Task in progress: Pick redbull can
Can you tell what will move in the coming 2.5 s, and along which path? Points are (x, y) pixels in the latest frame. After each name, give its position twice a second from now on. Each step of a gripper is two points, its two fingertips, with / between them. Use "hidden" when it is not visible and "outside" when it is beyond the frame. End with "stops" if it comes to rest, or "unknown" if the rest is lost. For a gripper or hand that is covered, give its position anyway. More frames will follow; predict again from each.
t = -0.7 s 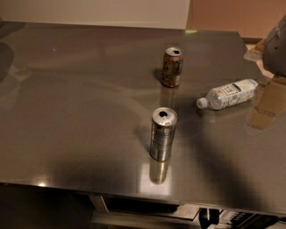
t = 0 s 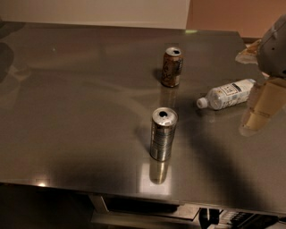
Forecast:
slim silver Red Bull can: (163, 134) (163, 134) (163, 134) (163, 132) (163, 128) (164, 124)
robot gripper: (237, 59)/(244, 133) (205, 70)/(215, 143) (181, 83)/(191, 154) (166, 93)/(176, 157) (163, 97)/(169, 146) (160, 101)/(161, 134)

